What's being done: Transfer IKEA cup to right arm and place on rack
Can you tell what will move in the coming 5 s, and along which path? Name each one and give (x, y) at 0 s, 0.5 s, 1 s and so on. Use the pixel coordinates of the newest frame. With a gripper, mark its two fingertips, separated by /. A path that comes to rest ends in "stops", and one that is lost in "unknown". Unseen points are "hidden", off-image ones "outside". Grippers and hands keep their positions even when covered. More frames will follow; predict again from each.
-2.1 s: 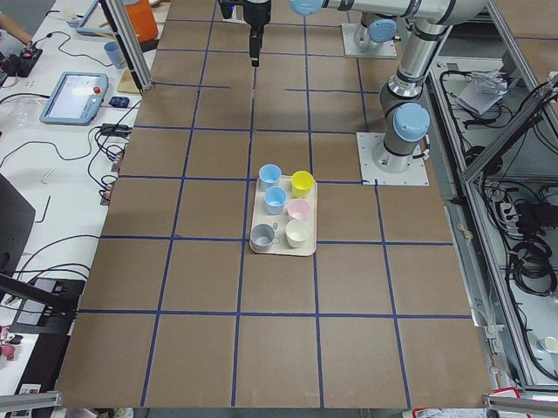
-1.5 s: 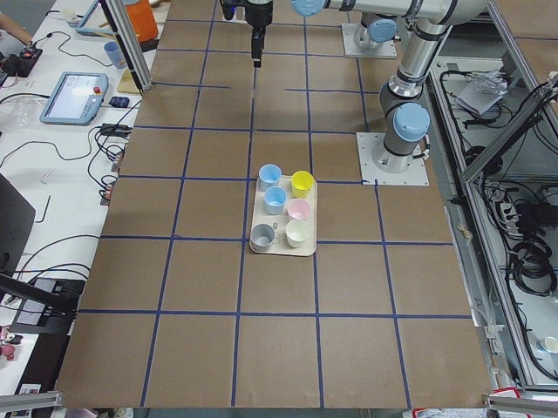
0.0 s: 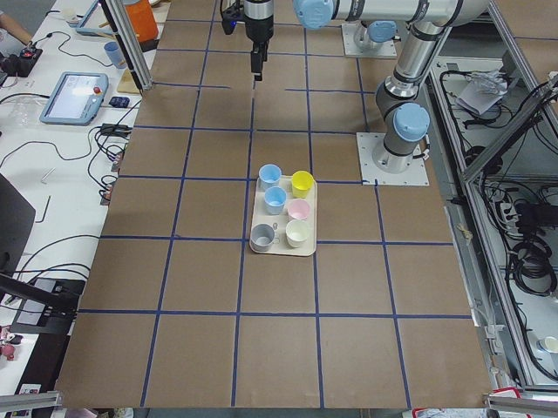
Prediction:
light blue cup: (276, 200) (276, 200) (276, 200) (276, 200) (276, 200) (276, 200) (275, 200) (274, 201) (273, 201) (260, 158) (245, 107)
robot's left gripper: (259, 81)/(263, 63) (259, 138)/(264, 116) (259, 183)/(264, 160) (265, 205)/(271, 182) (268, 211)/(274, 188) (269, 214)/(274, 191) (268, 216)/(274, 194) (269, 215)/(273, 200) (269, 209)/(269, 208) (256, 189)/(256, 188) (234, 133)/(234, 132)
robot's right gripper: outside outside outside outside/(270, 1) outside/(275, 5) (257, 3)/(277, 9) (265, 13)/(284, 18) stops

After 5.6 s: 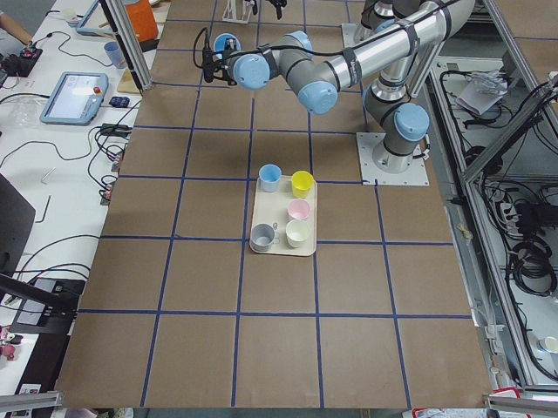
light blue cup: (227, 46) (237, 19) (245, 7) (251, 4) (254, 2) (254, 2) (254, 1) (253, 1) (252, 0) (251, 0) hidden
robot's left gripper: (226, 59)/(226, 58) (234, 24)/(234, 23) (243, 17)/(243, 16) (249, 12)/(249, 11) (255, 8)/(255, 7) (256, 7)/(256, 6) (256, 7)/(256, 6) (257, 18)/outside stops
robot's right gripper: (257, 17)/(279, 21) (246, 12)/(269, 16) (239, 2)/(263, 7) outside/(262, 3) outside/(259, 0) outside/(263, 2) outside/(262, 2) outside/(260, 1) outside/(258, 1) outside outside

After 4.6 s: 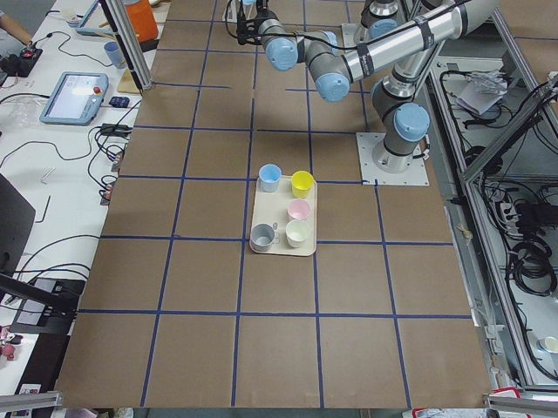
robot's left gripper: (256, 19)/outside (256, 26)/outside (252, 63)/(249, 35) (253, 85)/(248, 61) (251, 64)/(250, 46) (252, 56)/(253, 42) (251, 54)/(253, 38) (256, 56)/(255, 37) stops
robot's right gripper: outside outside outside outside/(250, 1) outside outside outside outside outside outside outside

